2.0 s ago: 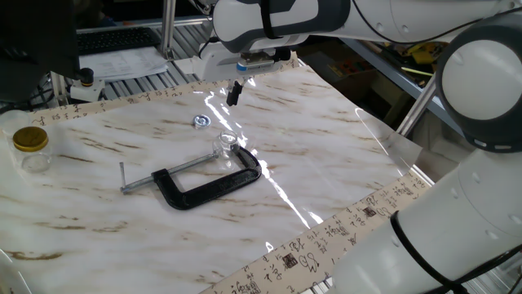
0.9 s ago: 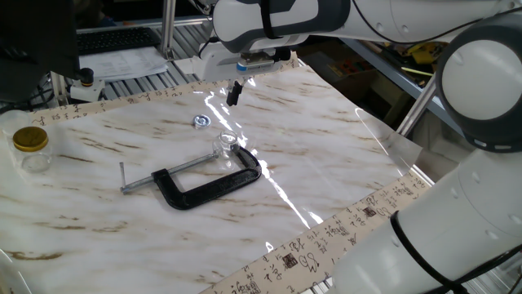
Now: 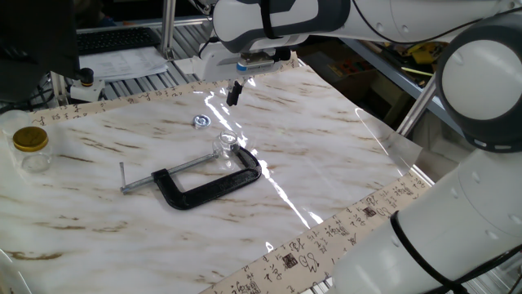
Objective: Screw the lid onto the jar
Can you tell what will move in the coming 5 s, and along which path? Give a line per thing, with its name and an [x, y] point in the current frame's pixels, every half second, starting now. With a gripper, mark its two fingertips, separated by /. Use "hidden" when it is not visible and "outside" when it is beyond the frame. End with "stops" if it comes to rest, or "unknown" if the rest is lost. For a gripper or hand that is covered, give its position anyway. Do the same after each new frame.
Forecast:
robot gripper: [229, 105]/[232, 105] [229, 105]/[232, 105] [227, 105]/[230, 105] [225, 102]/[228, 103] [221, 98]/[224, 99] [215, 94]/[219, 95] stops

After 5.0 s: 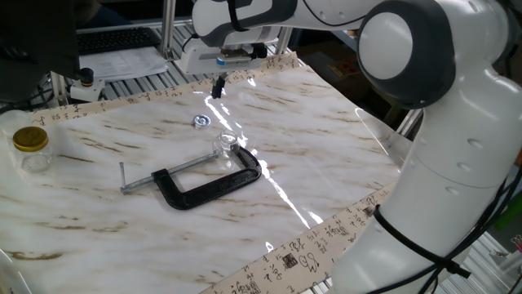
robot gripper: [214, 97]/[217, 97] [214, 98]/[217, 98] [214, 98]/[218, 98] [213, 100]/[216, 101] [208, 107]/[212, 107] [206, 113]/[209, 114] [206, 117]/[209, 118] [202, 117]/[206, 118] stops

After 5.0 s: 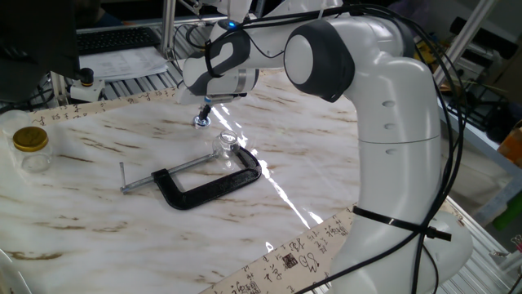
robot gripper: [200, 119]/[203, 119] [194, 120]/[210, 118] [190, 121]/[214, 118] [189, 122]/[214, 120] stops

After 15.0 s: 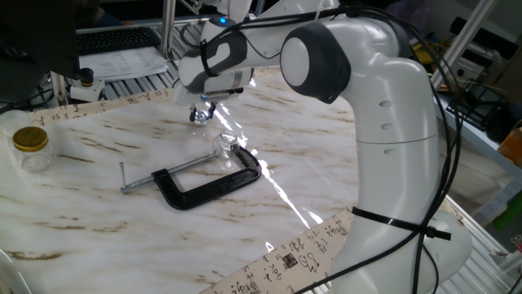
small silver lid: [201, 118] [205, 111] [213, 110] [218, 111] [218, 114] [217, 116] [217, 116] [218, 118] [223, 127] [228, 131] [228, 131]
robot gripper: [192, 121]/[210, 118] [196, 115]/[214, 113] [203, 114]/[221, 111] [208, 116]/[227, 112] [207, 118]/[227, 115] [206, 120]/[227, 117] [206, 120]/[227, 117] [207, 122]/[228, 119] [213, 131]/[233, 129] [218, 136]/[238, 132] [218, 136]/[238, 132]

